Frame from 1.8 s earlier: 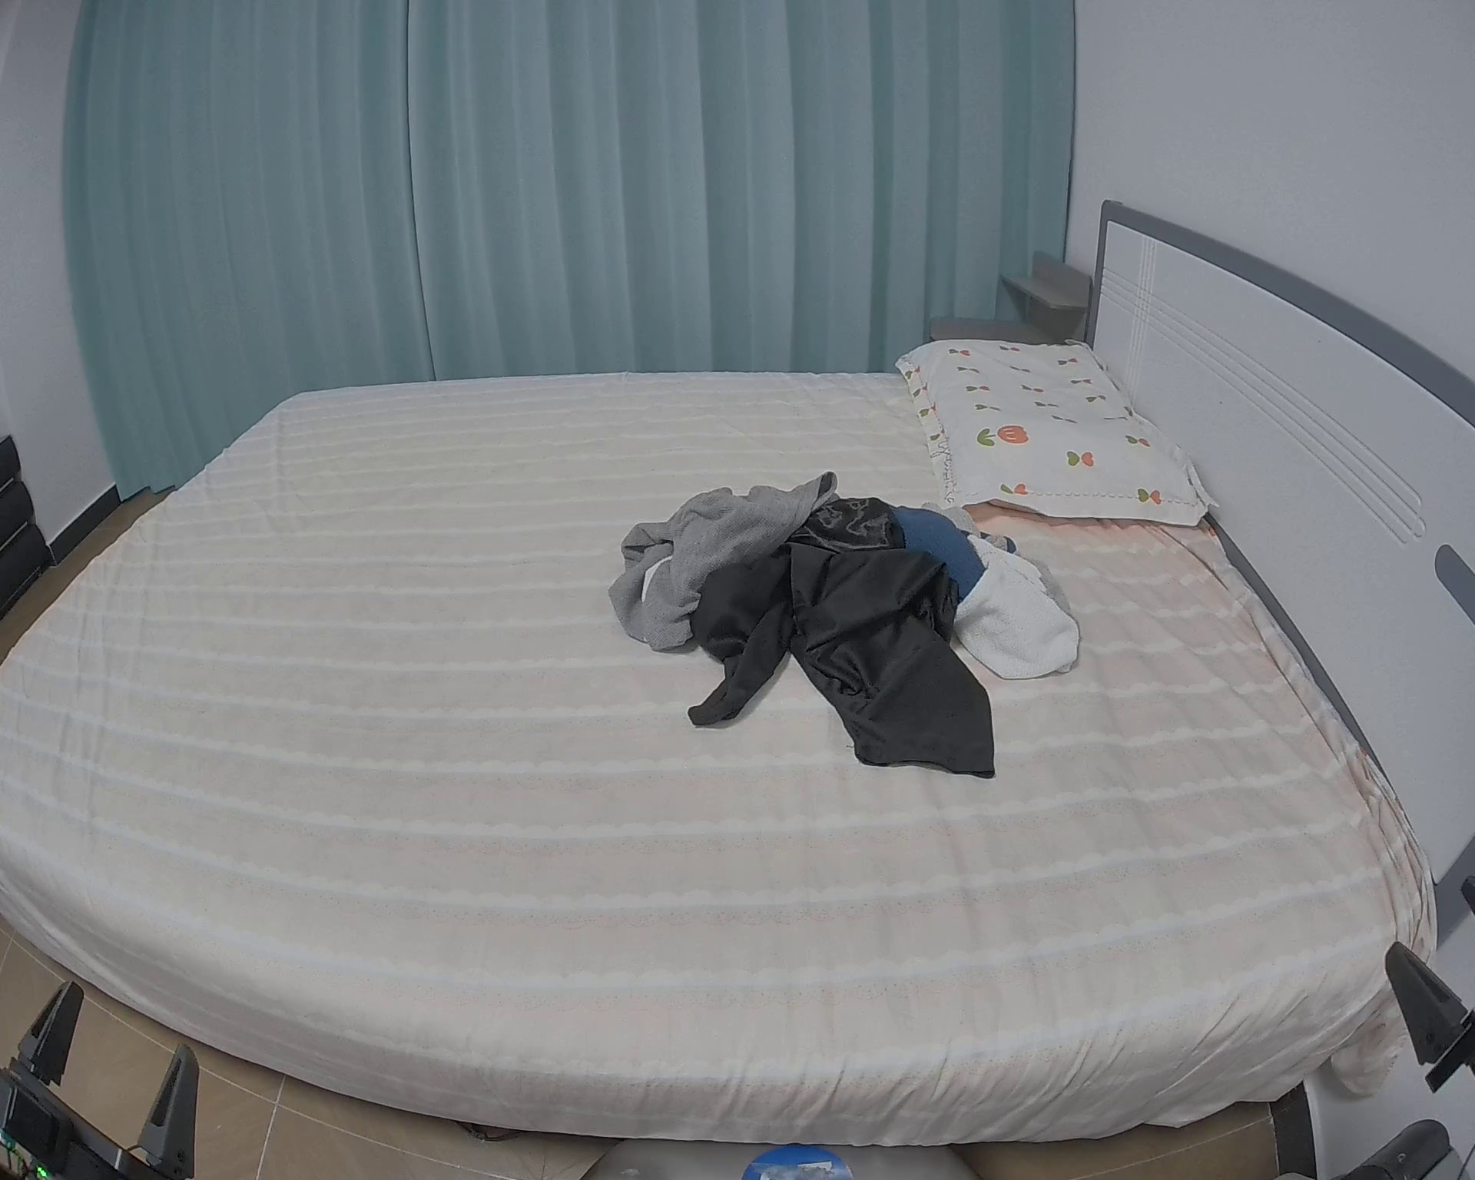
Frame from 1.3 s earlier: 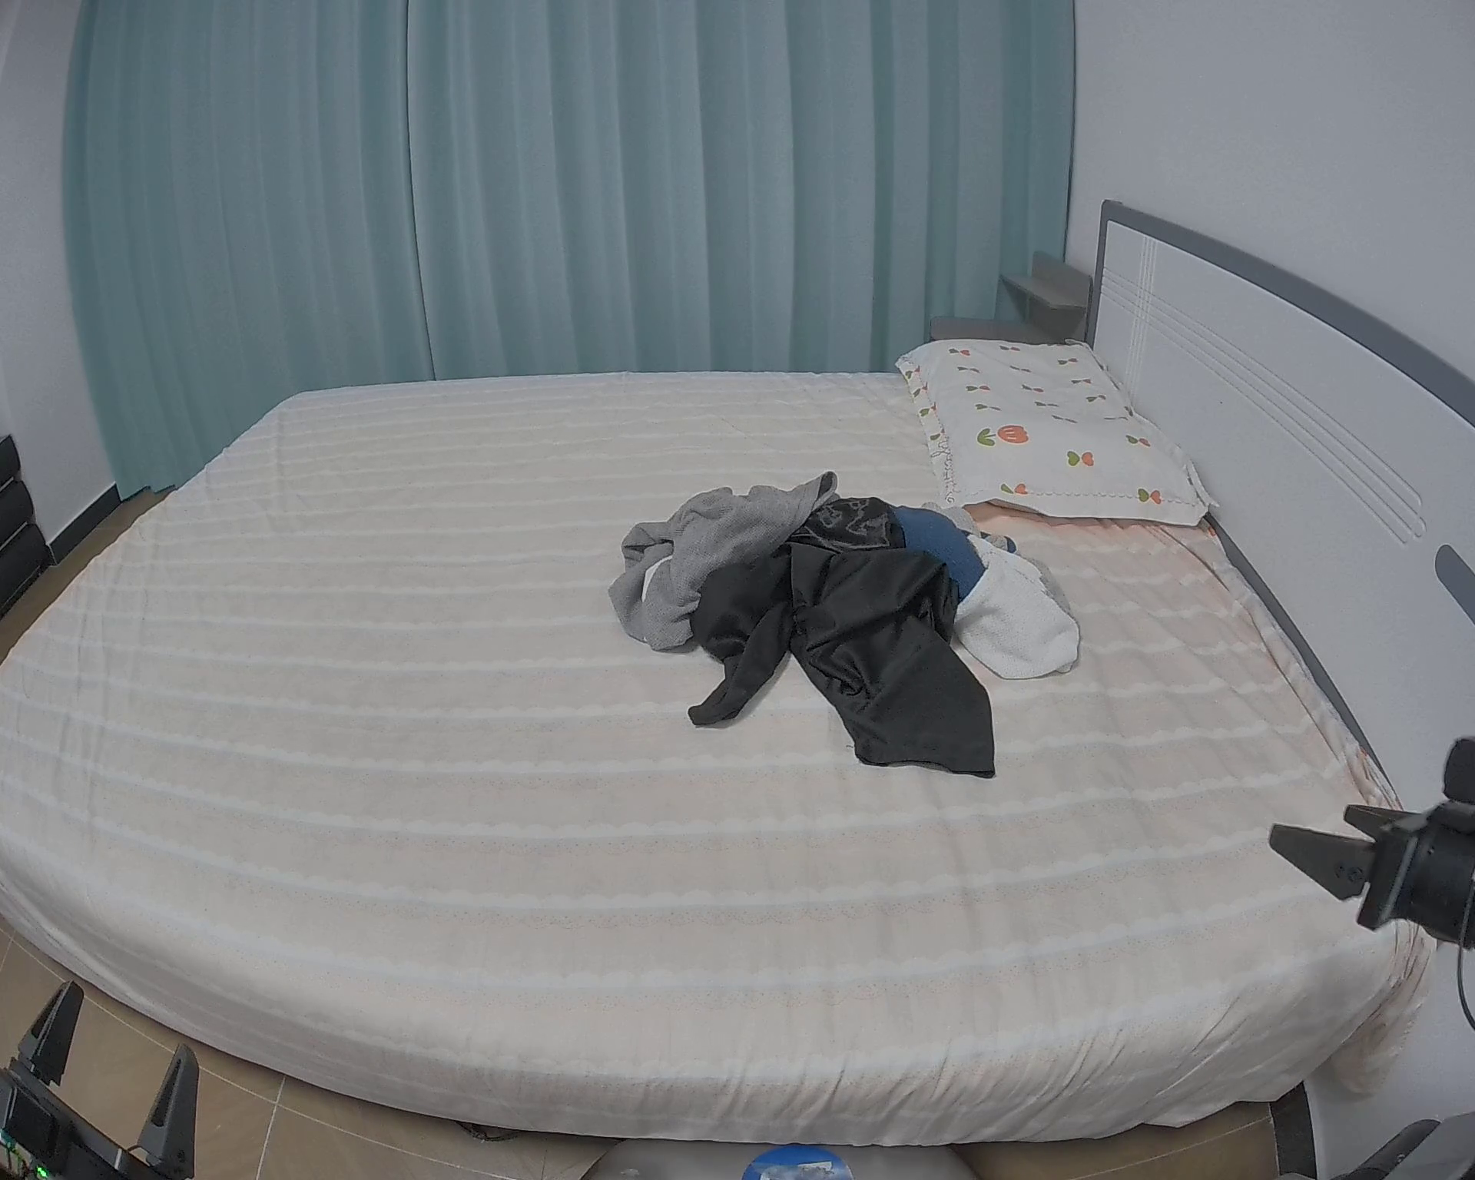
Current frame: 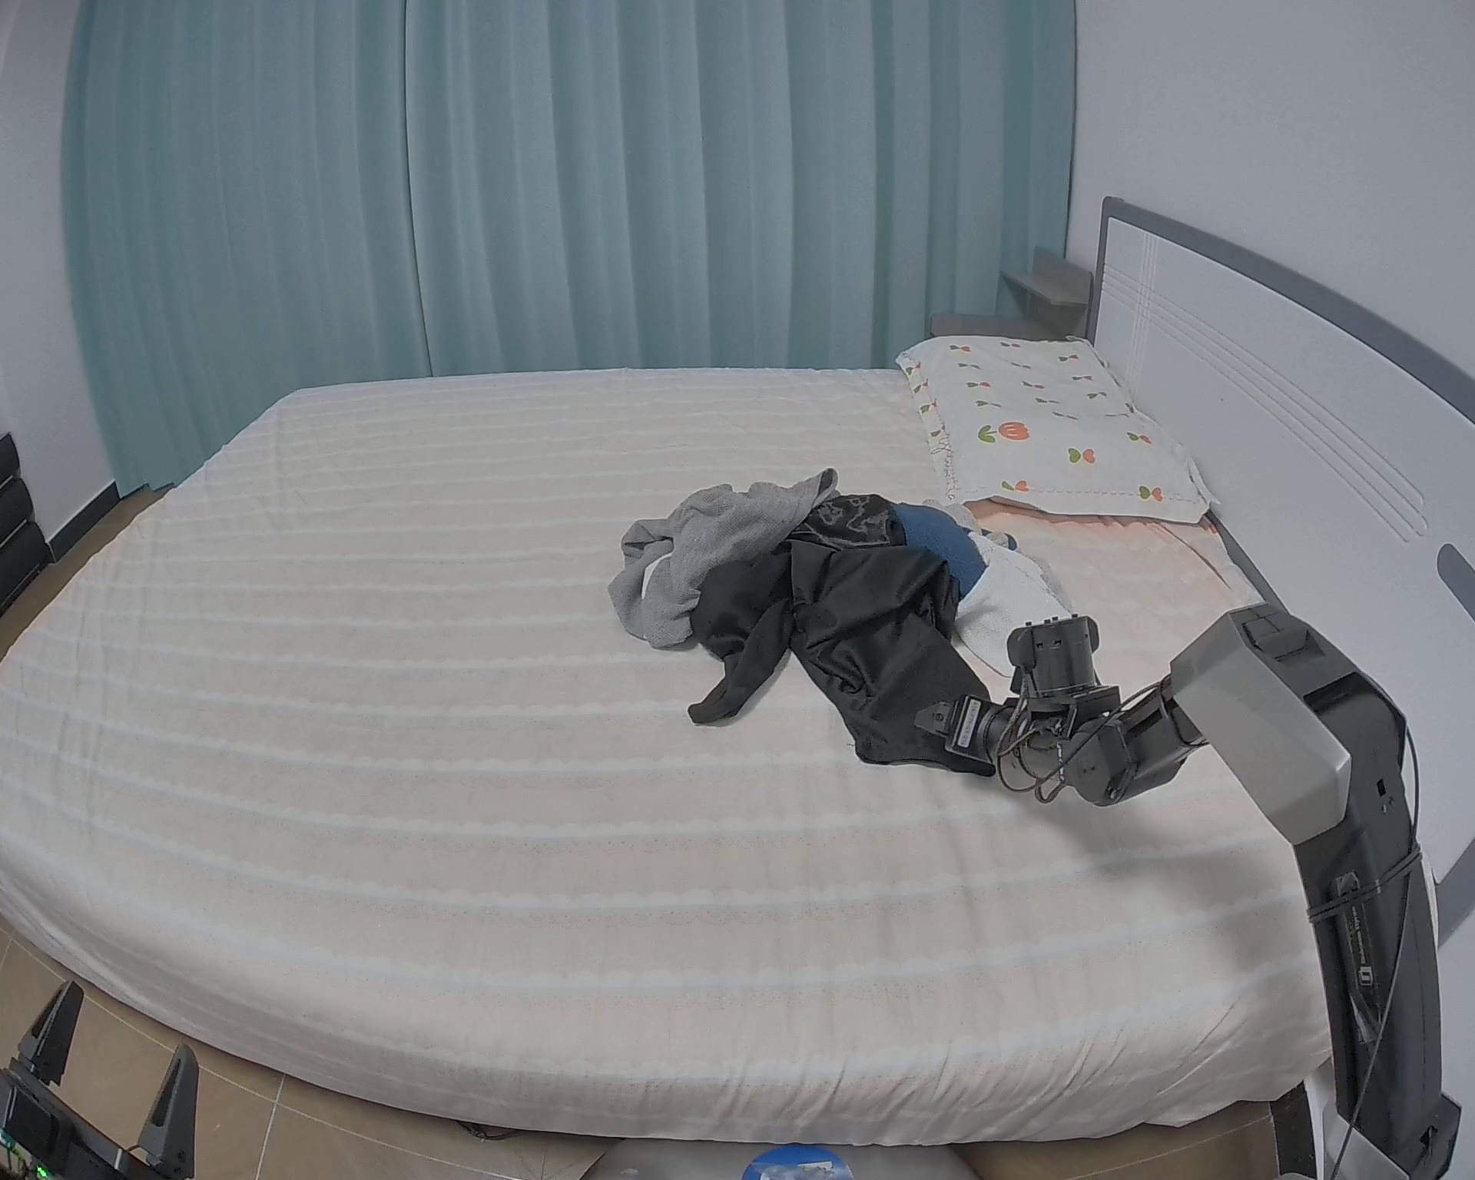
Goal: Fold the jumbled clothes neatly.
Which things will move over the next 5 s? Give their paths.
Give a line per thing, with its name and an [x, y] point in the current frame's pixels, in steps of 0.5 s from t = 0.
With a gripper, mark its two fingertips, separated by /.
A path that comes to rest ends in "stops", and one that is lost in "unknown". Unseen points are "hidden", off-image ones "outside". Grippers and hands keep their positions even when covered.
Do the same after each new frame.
black T-shirt: [853, 645] [850, 643] [853, 638] [867, 643] [909, 645] [937, 644] [948, 661] [950, 664] [950, 658] [957, 642] [970, 622]
robot's left gripper: [80, 987]/[187, 1049] [80, 987]/[187, 1049] [80, 987]/[187, 1049] [80, 987]/[187, 1049] [80, 987]/[187, 1049] [79, 985]/[189, 1051] [78, 983]/[190, 1051] [8, 894]/[98, 973] [185, 896]/[287, 980] [396, 862]/[509, 922] [647, 810]/[768, 841]
robot's right gripper: [928, 708]/[1004, 735] [950, 734]/[955, 735] [967, 717]/[971, 720] [1037, 636]/[1042, 640] [1105, 504]/[1109, 509] [1127, 473]/[1131, 478] [1147, 508]/[1150, 513] [1145, 511]/[1148, 516] [1145, 495]/[1149, 500] [1145, 460]/[1149, 465] [1130, 371]/[1134, 377]

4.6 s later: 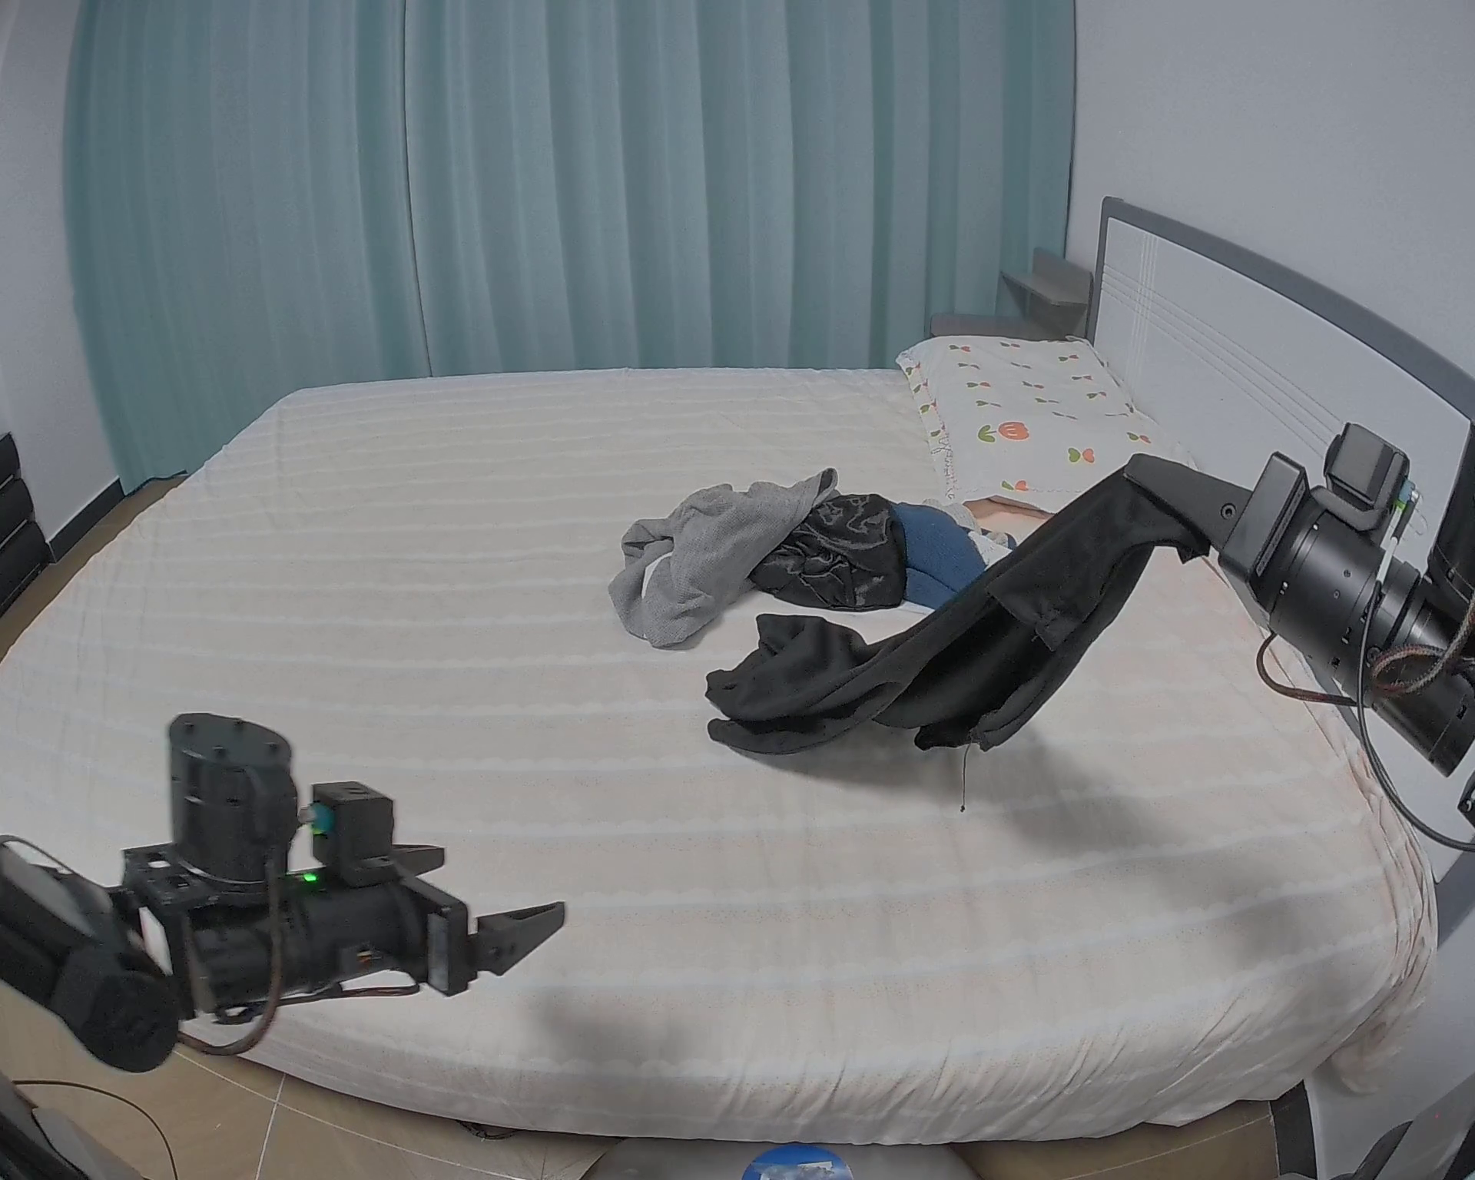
black T-shirt: [959, 638] [973, 618] [975, 597] [977, 602] [966, 678] [952, 655] [876, 666] [832, 755] [825, 764] [814, 750] [811, 741]
robot's left gripper: [441, 857]/[558, 911] [686, 798]/[806, 822] [754, 794]/[864, 803] [783, 784]/[799, 783] [727, 786]/[732, 786] [609, 629]/[616, 627] [547, 534]/[553, 530] [560, 676]/[566, 673] [577, 721]/[584, 718] [580, 737]/[586, 733] [580, 720]/[586, 717]
robot's right gripper: [1144, 448]/[1148, 453] [1125, 351]/[1128, 357] [1110, 281]/[1114, 288] [1111, 288]/[1115, 295] [1117, 372]/[1121, 378] [1102, 375]/[1106, 380] [1107, 433]/[1111, 437] [1037, 634]/[1040, 638] [1013, 662]/[1017, 665] stops

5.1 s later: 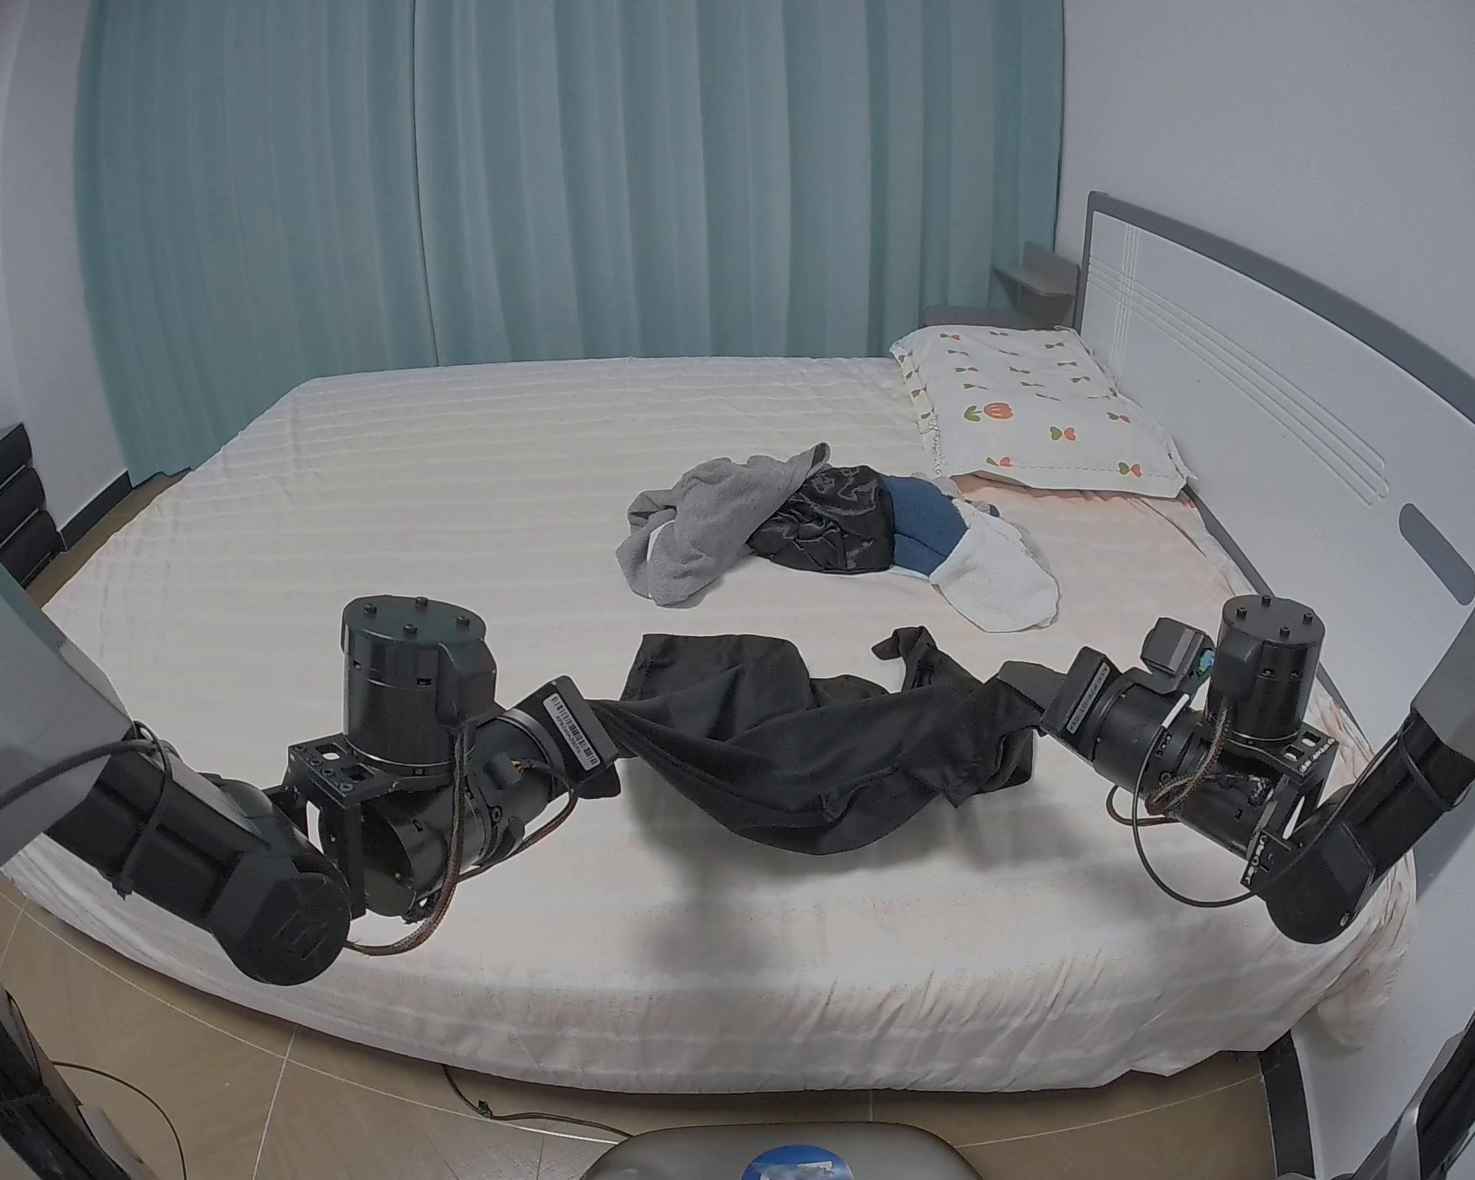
black T-shirt: [811, 740] [838, 748] [865, 755] [881, 761] [887, 765] [889, 772] [887, 784] [885, 795] [888, 784] [879, 714] [860, 633]
robot's left gripper: [580, 721]/[586, 717] [573, 716]/[579, 713] [567, 718]/[572, 715] [559, 718]/[565, 714] [555, 722]/[561, 718] [550, 736]/[556, 732] [538, 754]/[544, 751] [518, 773]/[524, 769] [499, 794]/[505, 791] [430, 711]/[436, 707] [431, 439]/[437, 432]
robot's right gripper: [1009, 658]/[1013, 662] [1020, 649]/[1025, 653] [1024, 645]/[1028, 649] [1024, 627]/[1029, 631] [1027, 621]/[1032, 625] [1025, 623]/[1030, 627] [1023, 620]/[1027, 624] [1055, 645]/[1059, 649] [1137, 652]/[1141, 656] [1316, 482]/[1318, 489] [1339, 213]/[1342, 221]

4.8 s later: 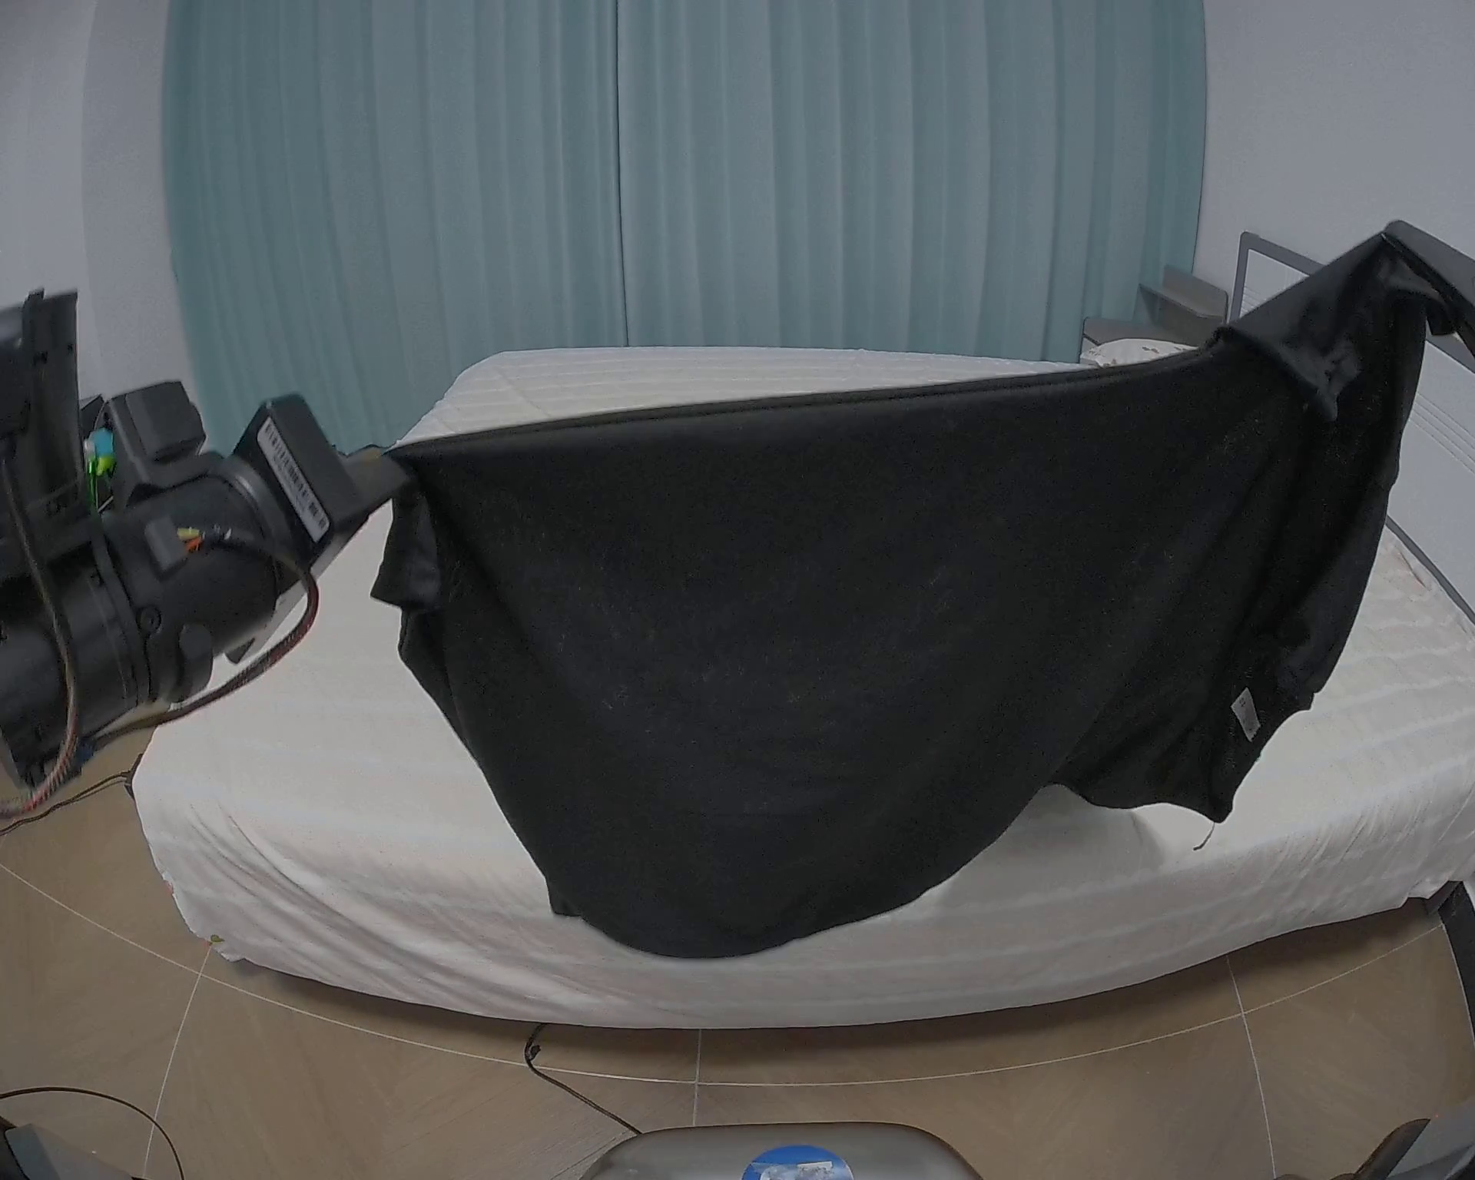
black T-shirt: [862, 613] [857, 671] [857, 711] [853, 822] [851, 875] [850, 883] [850, 883] [841, 883] [828, 876] [816, 865] [806, 849]
robot's left gripper: [396, 481]/[403, 474] [506, 445]/[512, 439] [557, 474]/[562, 470] [593, 594]/[598, 590] [584, 663]/[625, 634] [523, 732]/[596, 674] [496, 795]/[564, 722] [503, 843]/[562, 756] [507, 859]/[569, 772] [506, 866]/[568, 780] [510, 870]/[573, 786]
robot's right gripper: [1393, 221]/[1395, 230] [1248, 243]/[1252, 249] [1177, 312]/[1181, 317] [1093, 474]/[1097, 478] [1036, 574]/[1080, 611] [1073, 574]/[1129, 629] [1085, 634]/[1134, 698] [1068, 680]/[1117, 746] [1070, 684]/[1119, 749] [1060, 708]/[1110, 771] [1052, 743]/[1111, 792]

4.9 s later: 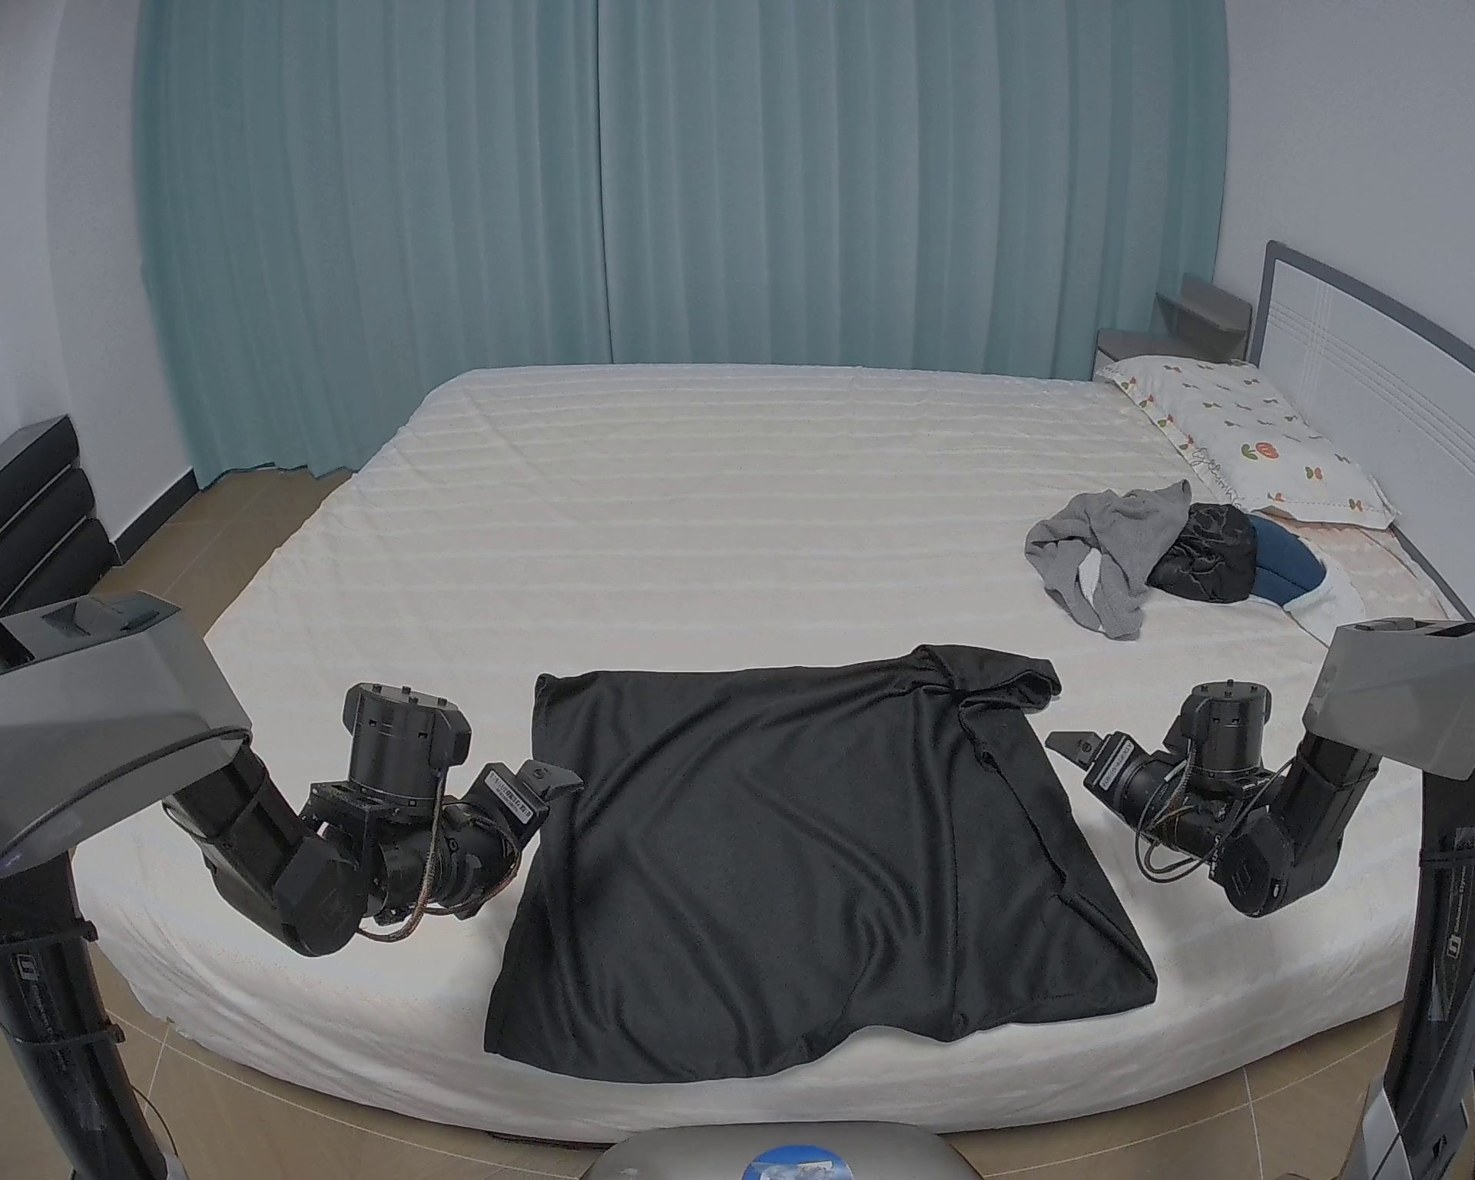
black T-shirt: [807, 857] [804, 827] [787, 831] [770, 835] [764, 837] [766, 837] [769, 837] [770, 838] [772, 860] stops
robot's left gripper: [509, 869]/[572, 784] [514, 867]/[577, 783] [512, 864]/[576, 780] [497, 843]/[559, 758] [491, 838]/[552, 752] [486, 842]/[548, 757] [485, 842]/[546, 758] [476, 837]/[535, 752] [473, 842]/[531, 758] stops
robot's right gripper: [1055, 730]/[1112, 784] [1046, 760]/[1110, 802] [1022, 770]/[1092, 802] [976, 814]/[1057, 829] [1010, 828]/[1094, 838] [1081, 822]/[1159, 836] [1139, 800]/[1208, 819] [1051, 739]/[1123, 761] [968, 733]/[1050, 737] [979, 743]/[1060, 741] [1075, 711]/[1147, 726]

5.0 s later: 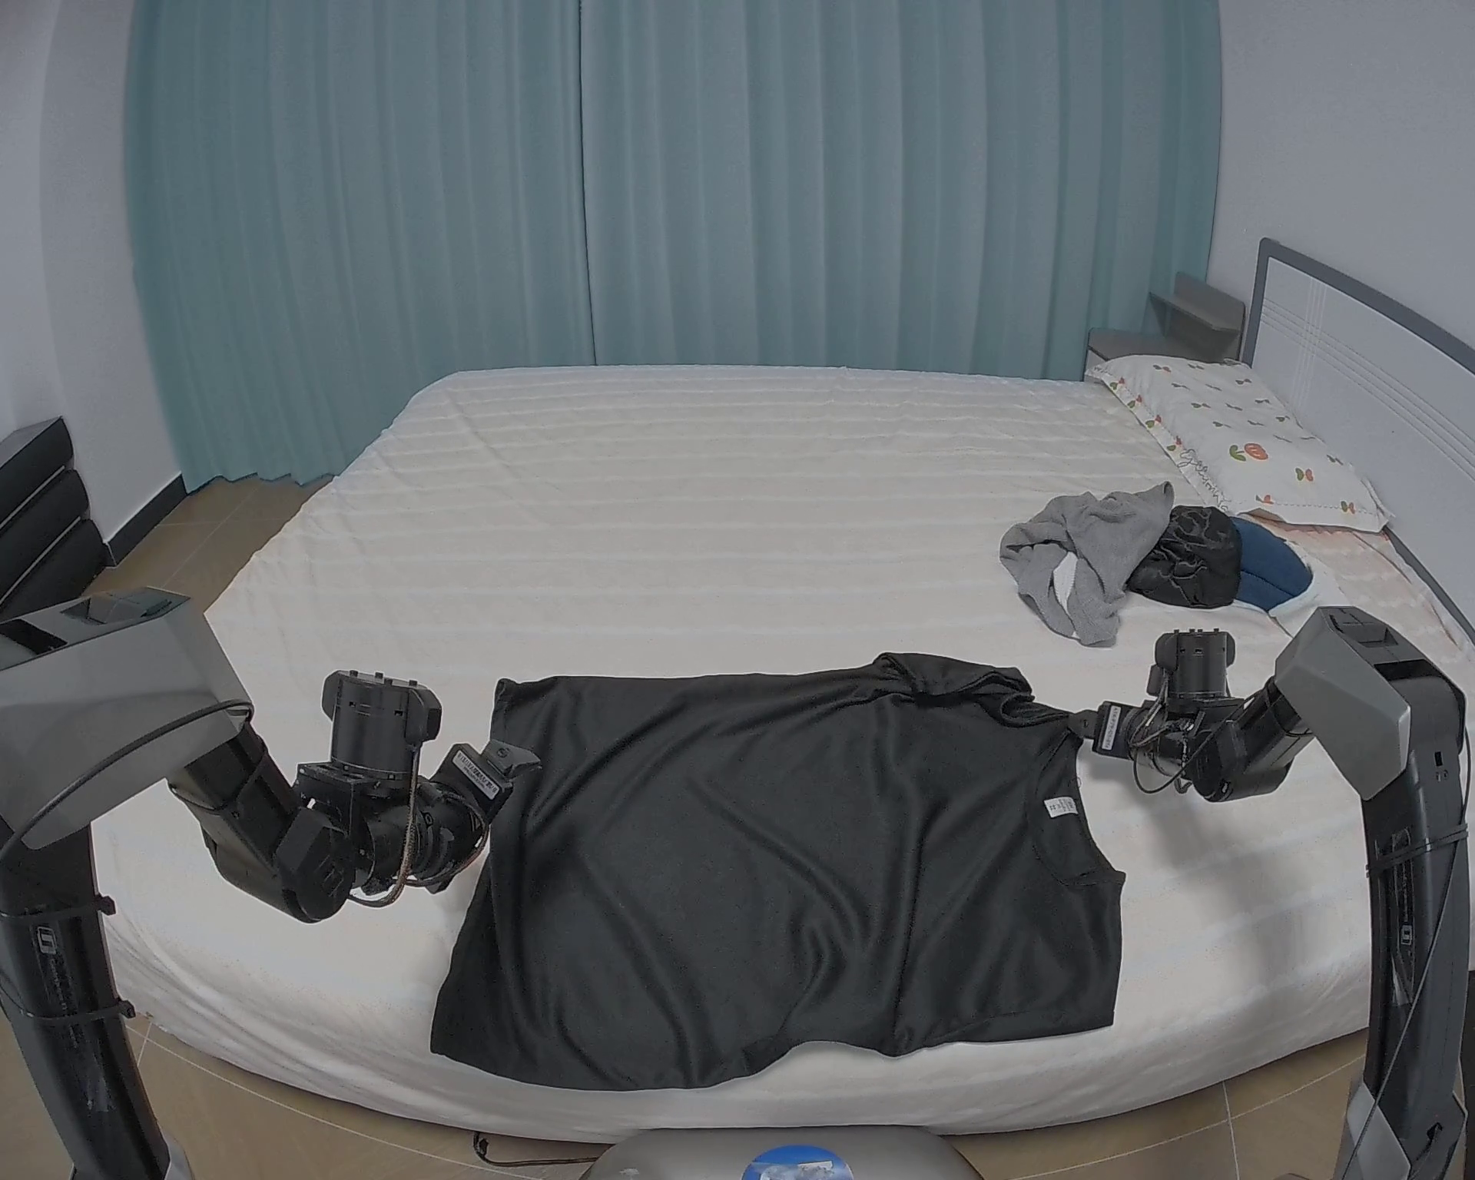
black T-shirt: [779, 867] [779, 867] [779, 867] [779, 876] [779, 914] [779, 917] [779, 917] [779, 917] [779, 917] [779, 916] [778, 905]
robot's left gripper: [475, 847]/[533, 764] [470, 843]/[527, 760] [469, 825]/[524, 741] [466, 826]/[522, 743] [466, 820]/[520, 736] [460, 821]/[513, 738] [459, 823]/[512, 741] [462, 776]/[514, 696] [468, 724]/[522, 650] [481, 746]/[531, 687] [498, 709]/[501, 705]
robot's right gripper: [1075, 711]/[1147, 726] [1052, 687]/[1125, 703] [1077, 674]/[1142, 707] [1070, 660]/[1125, 713] [1027, 665]/[1082, 720] [966, 663]/[1023, 722] [981, 667]/[1014, 704] [1031, 634]/[1034, 637] [1011, 629]/[1058, 693] [995, 662]/[1047, 720] [1019, 651]/[1022, 654]

